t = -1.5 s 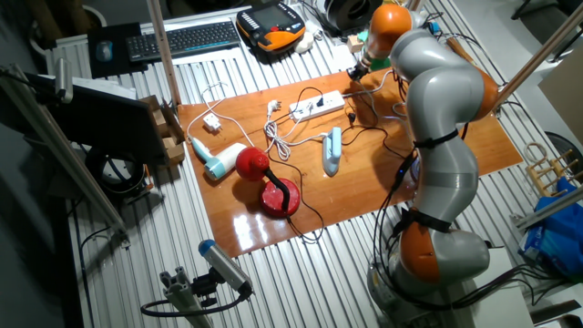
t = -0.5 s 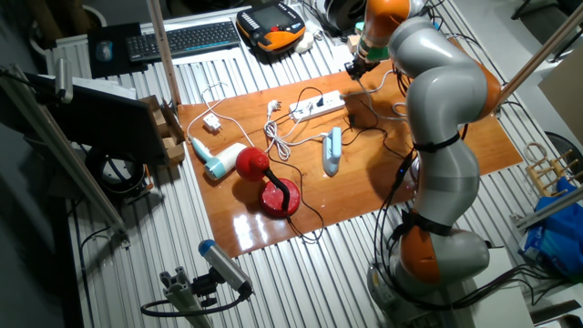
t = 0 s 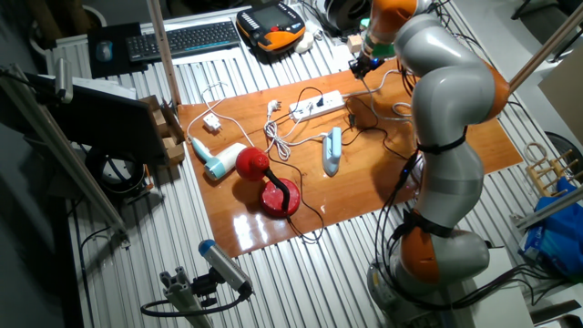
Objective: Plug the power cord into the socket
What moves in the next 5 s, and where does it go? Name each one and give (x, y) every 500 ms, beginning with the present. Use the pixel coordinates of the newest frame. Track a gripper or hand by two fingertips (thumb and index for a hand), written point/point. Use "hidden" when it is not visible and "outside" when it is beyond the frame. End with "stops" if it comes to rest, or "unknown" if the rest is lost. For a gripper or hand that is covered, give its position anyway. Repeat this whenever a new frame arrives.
white power cord plug: (362, 77) (358, 83) (354, 89) (350, 92) (349, 93) (348, 94) (349, 93) (337, 97) (332, 98) stops
gripper: (356, 77)/(361, 76) (356, 80)/(362, 80) (350, 88)/(356, 87) (346, 91)/(351, 91) (345, 90)/(350, 90) (345, 91)/(350, 89) (344, 91)/(349, 90) (334, 95)/(340, 94) (330, 99)/(335, 98) stops

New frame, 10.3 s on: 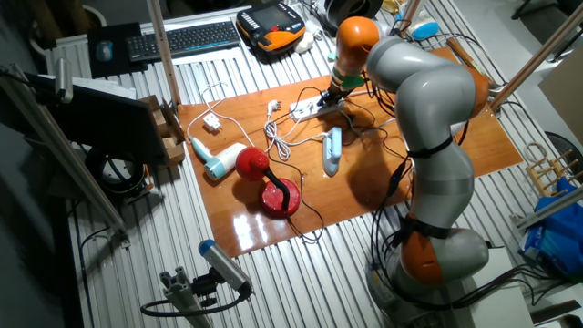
gripper: (328, 105)/(333, 104) (326, 104)/(335, 102) (326, 99)/(343, 94) (334, 94)/(344, 91) (343, 88)/(345, 88) (342, 90)/(342, 90) (340, 93)/(340, 93) (340, 94)/(340, 94) stops

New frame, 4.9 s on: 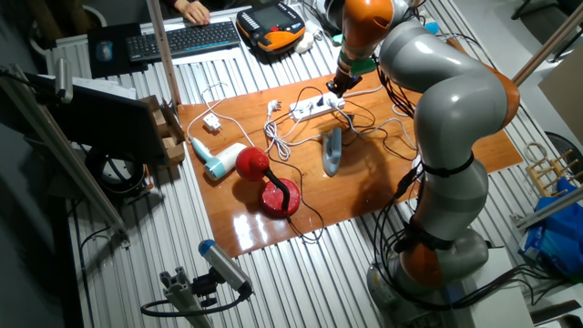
human hand: (195, 22)/(203, 24) (199, 26)/(208, 31) stops

